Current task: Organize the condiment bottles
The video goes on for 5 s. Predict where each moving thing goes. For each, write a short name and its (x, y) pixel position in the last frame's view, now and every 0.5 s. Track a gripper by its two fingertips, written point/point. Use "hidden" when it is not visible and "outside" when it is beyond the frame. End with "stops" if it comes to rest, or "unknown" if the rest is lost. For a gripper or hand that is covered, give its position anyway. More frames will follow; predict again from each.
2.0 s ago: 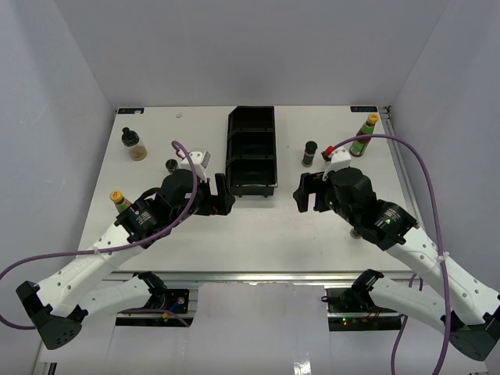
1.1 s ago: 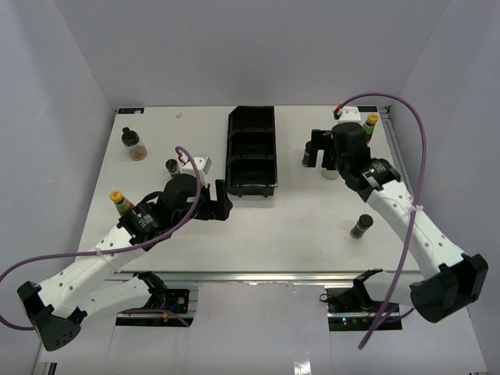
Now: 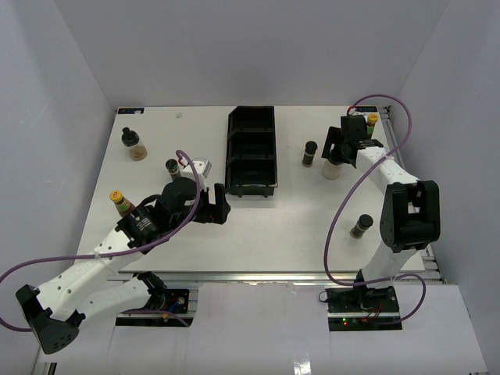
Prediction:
black-capped jar of white powder: (334, 165) (337, 164) (337, 143) (305, 104) (267, 102) (261, 105) (260, 112) (262, 118) stops
robot's left gripper: (203, 202)/(229, 207) (203, 202)/(228, 207) (201, 201)/(227, 205) (199, 197)/(225, 199) (196, 195)/(224, 198) (197, 192)/(224, 195) (196, 191)/(223, 194) (195, 191)/(223, 194) (195, 186)/(223, 189) (166, 130)/(193, 124) (121, 140)/(143, 128)
robot's right gripper: (328, 154)/(349, 159) (332, 155)/(349, 158) (338, 124)/(356, 126) (295, 86)/(313, 85) (258, 93)/(273, 89) (255, 95)/(270, 92) (256, 104)/(270, 101) (256, 112)/(270, 109) (252, 101)/(273, 97) (273, 95)/(297, 89) (287, 170)/(308, 161)

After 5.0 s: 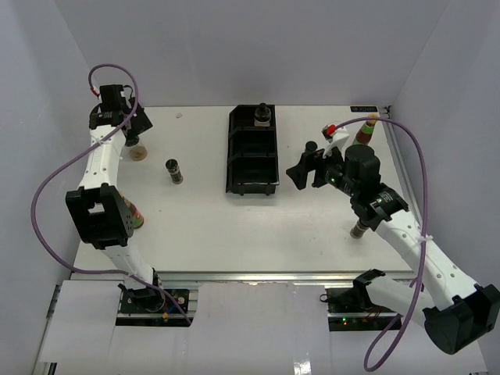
black-capped jar of brown powder: (134, 145) (134, 145) (134, 145) (136, 144) (145, 142) (155, 141) (192, 112) (229, 104) (236, 110) (242, 116) (243, 116)
robot's left gripper: (123, 140)/(145, 128) (121, 147)/(141, 136) (125, 150)/(144, 141) (123, 143)/(141, 134) (125, 145)/(141, 138) (143, 140)/(159, 135) (178, 109)/(196, 107) (219, 96)/(236, 96) (226, 105)/(242, 106) (231, 115)/(247, 115) (234, 114)/(249, 115)

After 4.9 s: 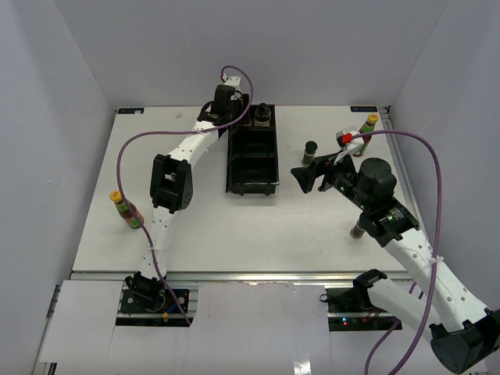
slim black-lidded spice shaker: (309, 154) (309, 154) (309, 154) (309, 154) hidden hidden (309, 154) (309, 154) (309, 154) (311, 155) (284, 114)
robot's left gripper: (233, 115)/(249, 116) (235, 114)/(251, 115) (235, 114)/(251, 115) (235, 114)/(253, 115) (231, 120)/(249, 121) (218, 95)/(240, 96) (203, 175)/(224, 177) (201, 178)/(221, 182) (198, 185)/(219, 188) stops
robot's right gripper: (292, 168)/(314, 158) (292, 168)/(314, 158) (293, 168)/(315, 158) (294, 168)/(315, 157) (293, 168)/(315, 158) (292, 163)/(315, 156) (297, 143)/(322, 141) (300, 144)/(323, 142) (303, 147)/(321, 145) (308, 147)/(318, 146) (290, 109)/(302, 108)

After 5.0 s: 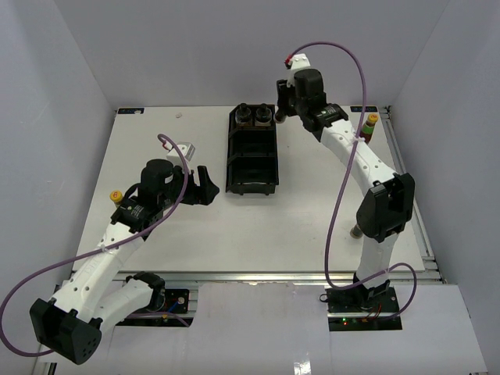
slim black-lidded spice shaker: (282, 111) (265, 127) (262, 141) stops
robot's left gripper: (198, 185)/(218, 189) (197, 185)/(218, 189) (197, 186)/(218, 189) (197, 187)/(218, 190) (197, 187)/(218, 190) (199, 180)/(220, 182) (207, 188)/(227, 186) (207, 190)/(227, 188) (207, 194)/(226, 192) stops
robot's right gripper: (279, 103)/(291, 100) (261, 120)/(272, 116) (258, 133)/(267, 130) (259, 137)/(268, 134) (257, 139)/(273, 132) (275, 128)/(296, 123) (344, 181)/(365, 190) (357, 201)/(377, 213) (355, 215)/(374, 227) (357, 219)/(373, 229) (359, 219)/(371, 226)

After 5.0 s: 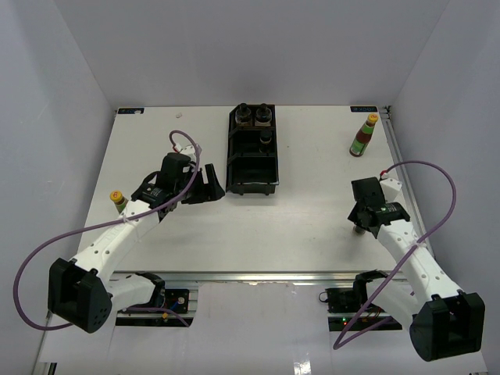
slim black-lidded spice shaker: (363, 223) (319, 146) (262, 120) (250, 133) (250, 141) hidden hidden (252, 145) stops
robot's left gripper: (204, 195)/(224, 193) (203, 190)/(223, 189) (198, 184)/(220, 183) (197, 183)/(219, 182) (195, 182)/(217, 181) (195, 182)/(217, 181) (195, 182)/(217, 181) (191, 181)/(213, 179) (171, 180)/(194, 172) (161, 177)/(181, 168) (164, 169)/(183, 162)
robot's right gripper: (359, 218)/(371, 224) (313, 140)/(327, 141) (253, 124)/(265, 120) (243, 127)/(254, 122) (243, 136)/(253, 132) (246, 138)/(256, 134) (246, 140)/(259, 135) (245, 135)/(258, 130) (252, 122)/(268, 117) (273, 165)/(288, 159) (279, 164)/(295, 158)

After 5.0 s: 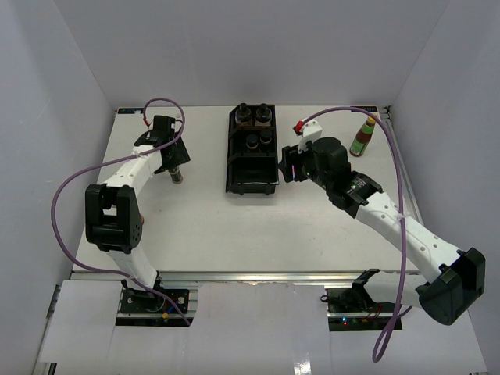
pepper shaker with glossy dark lid: (174, 171) (174, 168) (191, 144) (227, 121) (237, 138) (240, 142) stops
robot's left gripper: (164, 169)/(183, 162) (167, 170)/(178, 167) (180, 139)/(192, 136) (217, 117)/(229, 116) (232, 134)/(243, 134) (234, 141)/(246, 142) (230, 139)/(248, 140) (219, 131)/(238, 132) (158, 150)/(180, 142) (111, 189)/(129, 173) (106, 198)/(123, 181)
robot's right gripper: (279, 164)/(295, 158) (282, 163)/(298, 156) (284, 162)/(300, 156) (287, 161)/(305, 154) (289, 160)/(307, 153) (290, 161)/(308, 155) (291, 160)/(309, 154) (290, 163)/(308, 156) (290, 169)/(308, 163) (291, 174)/(309, 168) (292, 176)/(310, 169)

